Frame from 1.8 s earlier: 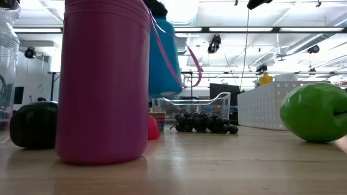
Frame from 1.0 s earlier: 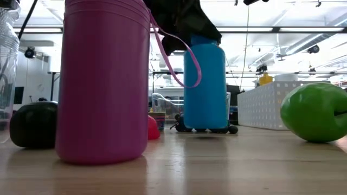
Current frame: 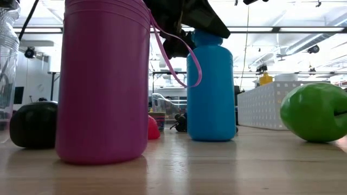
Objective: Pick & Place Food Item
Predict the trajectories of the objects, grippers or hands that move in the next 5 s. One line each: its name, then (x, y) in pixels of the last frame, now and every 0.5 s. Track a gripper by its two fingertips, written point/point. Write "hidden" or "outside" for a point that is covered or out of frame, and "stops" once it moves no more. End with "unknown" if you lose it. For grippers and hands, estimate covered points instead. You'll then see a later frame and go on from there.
robot's left gripper: (213, 49)/(229, 24) (209, 34)/(222, 9) (187, 7)/outside outside outside stops
robot's right gripper: (247, 3)/(247, 3) (247, 3)/(247, 3) (245, 1)/(245, 1) (245, 0)/(245, 0) outside outside/(238, 2) outside/(237, 4) outside outside outside/(213, 10) outside/(205, 13)

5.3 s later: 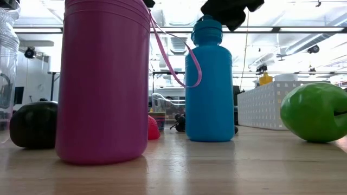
blue water bottle: (209, 81) (209, 81) (210, 81) (212, 70) (214, 46) (217, 22) (236, 32) (249, 53) (250, 64) (249, 70) (252, 76)
yellow-capped bottle: (266, 96) (266, 96) (266, 96) (266, 96) (266, 96) (266, 96) (266, 96) (266, 96) (267, 97) (269, 97) (274, 96)
robot's right gripper: (203, 13)/(200, 25) (204, 13)/(201, 23) (205, 19)/(203, 24) (204, 20)/(203, 22) (204, 1)/(203, 5) outside (238, 3)/(239, 4) (245, 28)/(247, 28) (244, 36)/(247, 36) (243, 46)/(245, 46) (241, 49)/(243, 49)

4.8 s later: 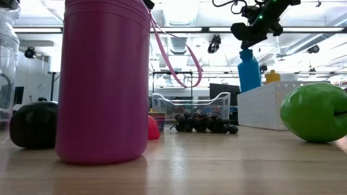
blue water bottle: (250, 74) (254, 80) (258, 86) (264, 93) (264, 96) stops
robot's right gripper: (242, 49)/(244, 49) (245, 56)/(247, 55) (252, 62)/(254, 62) (260, 69)/(262, 69) (260, 71)/(266, 70) (258, 70)/(267, 69) (249, 43)/(256, 45) (238, 20)/(239, 25) (235, 45)/(234, 47) (228, 73)/(228, 74) (220, 97)/(218, 97)

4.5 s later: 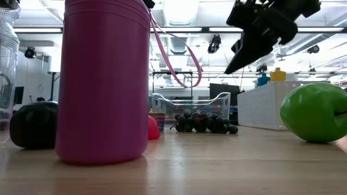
bunch of dark grapes: (204, 122) (204, 123) (203, 123) (203, 123) (203, 123) (202, 123) (202, 122) (202, 122) (201, 122) (199, 81) (197, 52)
robot's right gripper: (228, 73)/(228, 74) (220, 97)/(218, 97) (215, 118)/(215, 118) (213, 121)/(213, 120) (210, 109)/(210, 109) (209, 96)/(209, 96) (210, 114)/(209, 113) (211, 119)/(210, 118) (208, 117)/(208, 117) (205, 67)/(205, 67) (209, 31)/(209, 31)

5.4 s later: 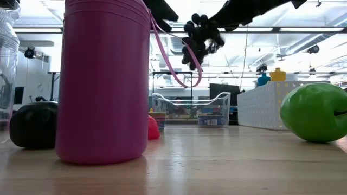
robot's left gripper: (172, 22)/(178, 10) (185, 36)/(196, 27) (188, 37)/(196, 31) (191, 36)/(191, 36) (191, 36)/(191, 36) (191, 36)/(191, 36) (185, 38)/(185, 38) (136, 38)/(136, 38) (105, 54)/(105, 54) (95, 77)/(95, 77) (86, 92)/(87, 92)
robot's right gripper: (205, 26)/(205, 26) (204, 24)/(204, 24) (203, 22)/(203, 22) (203, 22)/(203, 22) (204, 22)/(204, 23) (206, 21)/(202, 25) (215, 4)/(210, 12) (222, 6)/(216, 14) (219, 14)/(213, 21) stops

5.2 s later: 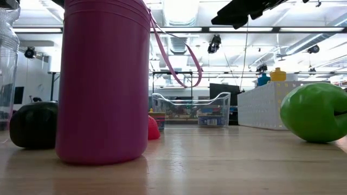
pink and blue food can: (149, 121) (149, 121) (149, 121) (149, 121) (149, 121) (149, 121) (149, 121) (149, 121) (154, 122) (165, 122) (171, 122)
robot's left gripper: (84, 93)/(84, 93) (83, 92)/(86, 94) (81, 91)/(87, 95) (85, 78)/(91, 81) (96, 59)/(103, 59) (112, 50)/(118, 47) (114, 55)/(119, 51) (115, 52)/(120, 48) stops
robot's right gripper: (218, 16)/(213, 23) (218, 15)/(213, 23) (218, 15)/(212, 22) (218, 15)/(213, 22) (215, 28)/(213, 31) (197, 67)/(197, 67) (178, 90)/(178, 90) (159, 101)/(159, 101) (158, 115)/(158, 115) (181, 110)/(181, 110) (189, 99)/(189, 99)

